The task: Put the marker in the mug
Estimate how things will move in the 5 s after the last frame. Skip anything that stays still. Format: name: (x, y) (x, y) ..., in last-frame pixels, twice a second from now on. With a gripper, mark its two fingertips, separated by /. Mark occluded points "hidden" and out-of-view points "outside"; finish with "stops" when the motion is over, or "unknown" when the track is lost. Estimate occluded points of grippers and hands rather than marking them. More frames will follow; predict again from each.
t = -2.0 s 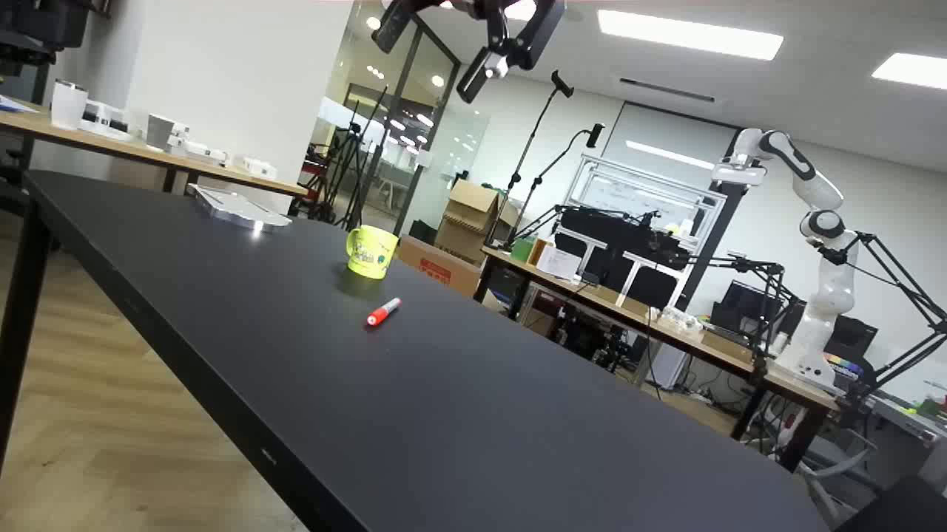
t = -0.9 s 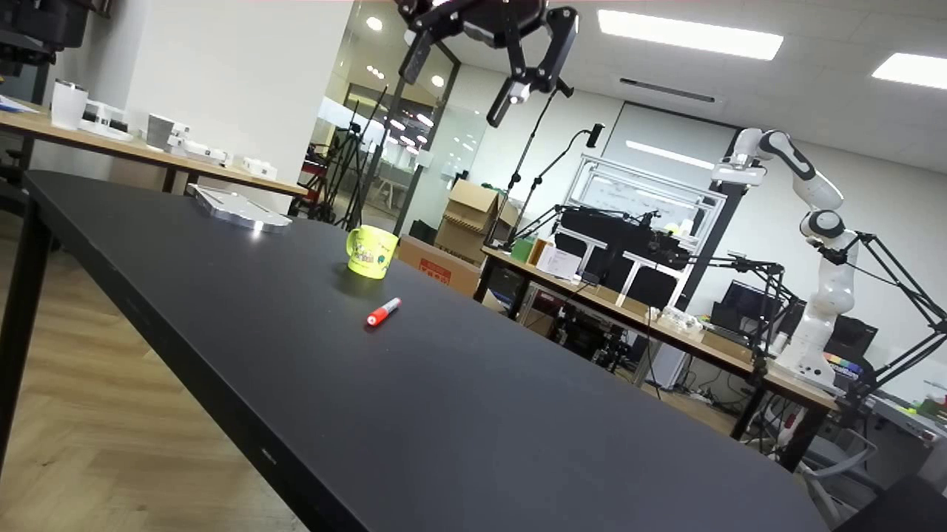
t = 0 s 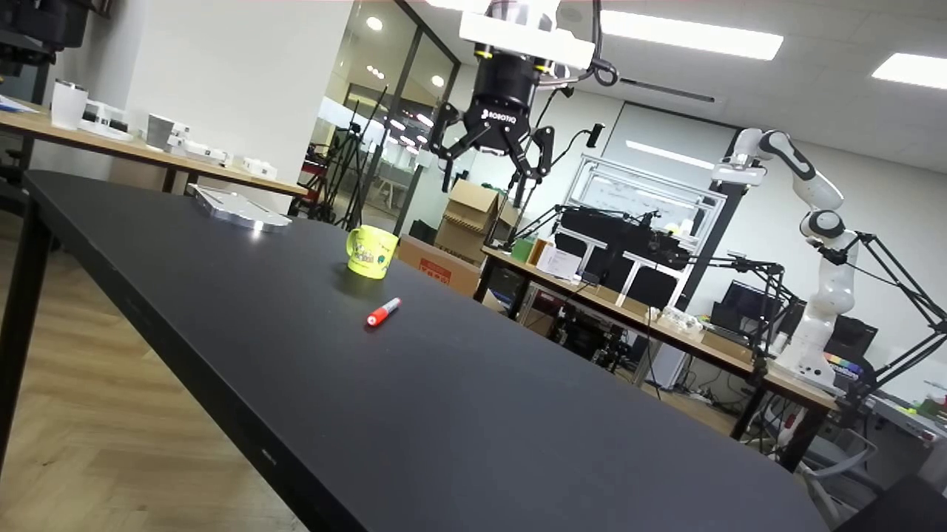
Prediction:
red and gray marker: (383, 312) (383, 312) (383, 312) (383, 312) (383, 312) (383, 312) (383, 312) (383, 312) (399, 279) (421, 227) (407, 205)
gripper: (515, 206)/(449, 192) (500, 221)/(439, 209) (459, 242)/(407, 223) (452, 250)/(401, 230) (430, 261)/(380, 243) (421, 293)/(372, 276) (403, 317)/(367, 305) (385, 324)/(374, 320) (389, 289)/(379, 283) (413, 224)/(406, 216) (399, 199)/(394, 190)

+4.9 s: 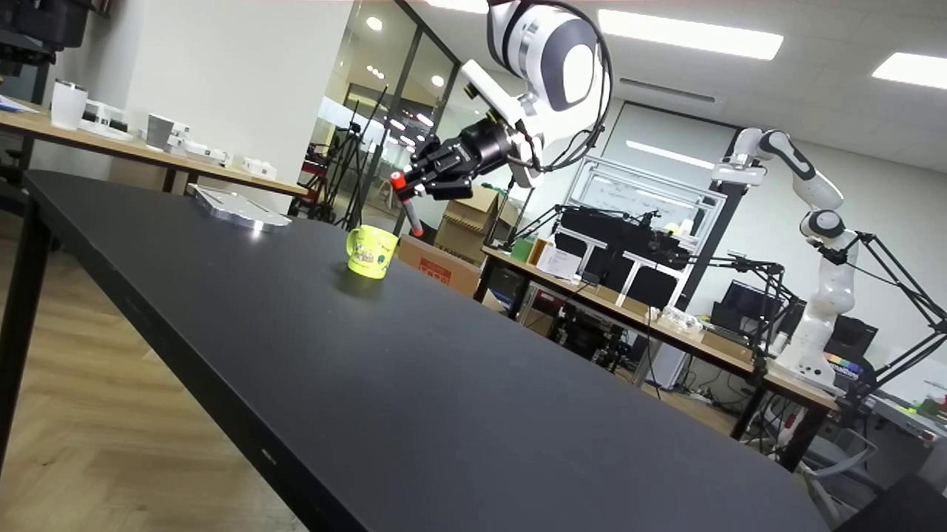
red and gray marker: (407, 205) (408, 205) (401, 181) (393, 155) (391, 160) (389, 171) (382, 186) (377, 192) (375, 197) (373, 202) (373, 205)
gripper: (398, 198)/(393, 189) (400, 198)/(395, 190) (391, 172)/(387, 163) (382, 138)/(381, 131) (377, 143)/(379, 139) (379, 154)/(382, 150) (372, 172)/(376, 167) (369, 176)/(372, 172) (366, 183)/(370, 179) (365, 189)/(369, 184) (364, 191)/(368, 186)

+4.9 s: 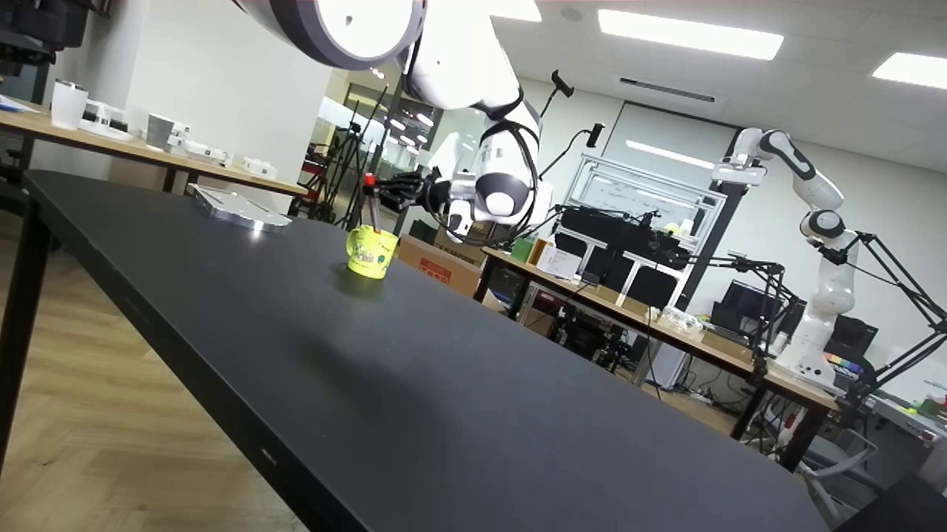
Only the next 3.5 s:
red and gray marker: (373, 205) (373, 205) (373, 205) (373, 207) (371, 216) (370, 223) (369, 232) (368, 245)
gripper: (364, 191)/(368, 186) (364, 191)/(368, 186) (364, 191)/(368, 186) (364, 193)/(368, 189) (361, 203)/(365, 198) (361, 209)/(365, 204) (362, 212)/(367, 207) (366, 211)/(379, 197)

